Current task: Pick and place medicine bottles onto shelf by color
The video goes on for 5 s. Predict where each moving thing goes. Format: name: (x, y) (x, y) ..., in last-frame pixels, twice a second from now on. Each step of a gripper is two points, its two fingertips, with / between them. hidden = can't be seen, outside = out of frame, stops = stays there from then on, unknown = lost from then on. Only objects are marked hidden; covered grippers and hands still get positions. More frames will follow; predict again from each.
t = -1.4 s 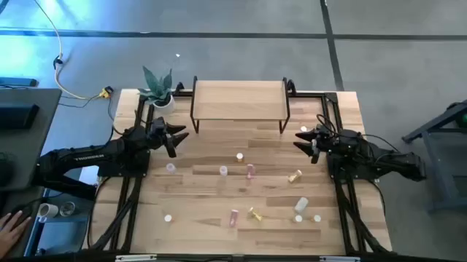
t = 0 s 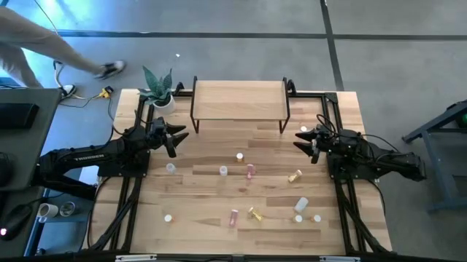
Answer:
robot's left gripper: (187, 128)/(189, 134) (187, 128)/(189, 134) (187, 128)/(189, 134) (187, 128)/(189, 134) (187, 128)/(189, 134) (187, 128)/(189, 134) (187, 128)/(190, 134) (187, 128)/(186, 134) (191, 119)/(191, 131) (210, 143)/(209, 156) (220, 154)/(220, 166)

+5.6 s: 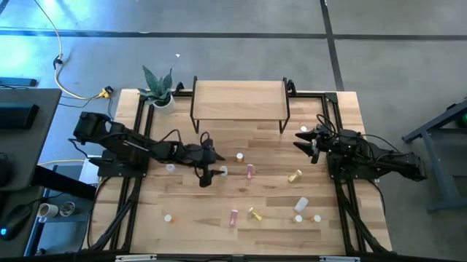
white medicine bottle: (223, 170) (223, 170) (223, 170) (223, 170) (223, 160) (216, 115) (207, 86) (209, 82) hidden hidden hidden
robot's left gripper: (225, 161)/(225, 173) (225, 164)/(225, 175) (225, 165)/(225, 175) (225, 167)/(226, 173) (226, 159)/(227, 165) (214, 106)/(218, 111) (202, 76)/(207, 79) (208, 81)/(213, 85) stops

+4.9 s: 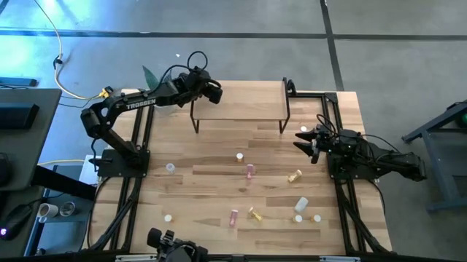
robot's left gripper: (205, 82)/(212, 85) (204, 78)/(212, 81) (210, 77)/(217, 83) (229, 117)/(228, 125) (232, 139)/(232, 148) (227, 149)/(228, 156) (226, 147)/(227, 155) (216, 134)/(216, 142) (200, 124)/(200, 133) (196, 126)/(197, 135) (196, 127)/(197, 136)
robot's right gripper: (293, 143)/(295, 135) (293, 143)/(295, 135) (293, 143)/(295, 135) (293, 143)/(295, 135) (293, 140)/(295, 134) (298, 133)/(297, 128) (298, 127)/(299, 119) (280, 132)/(283, 123) (264, 142)/(268, 133) (245, 157)/(249, 148) (240, 162)/(243, 152)

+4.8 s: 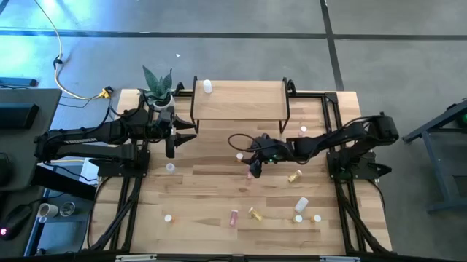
orange bottle with white cap: (239, 158) (240, 158) (240, 157) (240, 157) (240, 157) (236, 154) (225, 141) (221, 119) (224, 90) (230, 80) (232, 84)
robot's left gripper: (196, 127)/(197, 136) (196, 127)/(197, 135) (196, 127)/(197, 136) (196, 127)/(197, 135) (196, 127)/(197, 135) (196, 127)/(197, 135) (190, 122)/(191, 131) (184, 116)/(185, 126) (182, 111)/(184, 119) (179, 106)/(183, 114) (177, 102)/(181, 109)
robot's right gripper: (241, 161)/(245, 151) (239, 159)/(243, 149) (237, 160)/(241, 151) (236, 160)/(240, 151) (237, 158)/(239, 153) (232, 157)/(233, 153) (221, 142)/(223, 137) (216, 119)/(219, 115) (220, 89)/(223, 84) (231, 75)/(234, 71) (228, 86)/(231, 82)

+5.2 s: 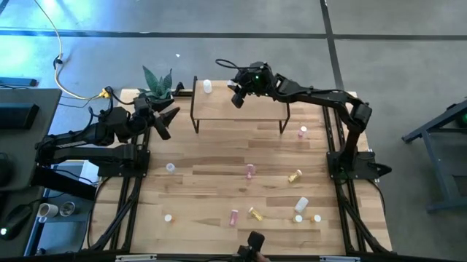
robot's left gripper: (175, 100)/(181, 108) (172, 95)/(178, 102) (171, 93)/(177, 100) (171, 93)/(177, 100) (171, 93)/(177, 100) (171, 94)/(177, 100) (171, 94)/(177, 100) (171, 94)/(177, 100) (175, 100)/(180, 107) (182, 126)/(184, 135) (170, 148)/(170, 157)
robot's right gripper: (228, 85)/(231, 81) (229, 81)/(231, 77) (228, 90)/(230, 85) (227, 90)/(229, 86) (229, 89)/(230, 85) (229, 90)/(231, 84) (228, 89)/(231, 83) (228, 87)/(231, 81) (231, 83)/(234, 77) (231, 92)/(235, 87) (228, 106)/(232, 100)

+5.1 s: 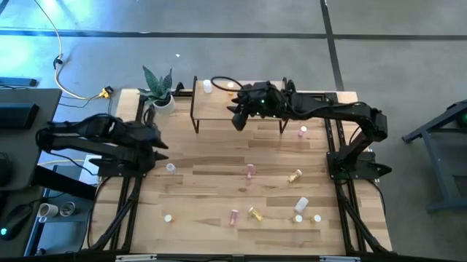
white medicine bottle: (171, 168) (171, 168) (171, 168) (171, 168) (171, 168) hidden hidden (196, 138) (198, 108) (207, 88) (215, 88)
robot's left gripper: (168, 149)/(168, 158) (166, 155)/(167, 163) (165, 159)/(167, 168) (167, 161)/(170, 170) (169, 162)/(172, 172) (169, 163)/(171, 170) (172, 164)/(174, 170) (189, 148)/(191, 154) (193, 95)/(197, 100) (198, 87)/(203, 92) (202, 97)/(207, 101)
robot's right gripper: (227, 107)/(231, 101) (230, 106)/(234, 100) (236, 100)/(240, 94) (237, 98)/(241, 92) (237, 99)/(241, 92) (237, 99)/(241, 92) (238, 99)/(242, 92) (245, 89)/(249, 83) (253, 85)/(258, 80) (260, 81)/(265, 76) (261, 81)/(265, 75)

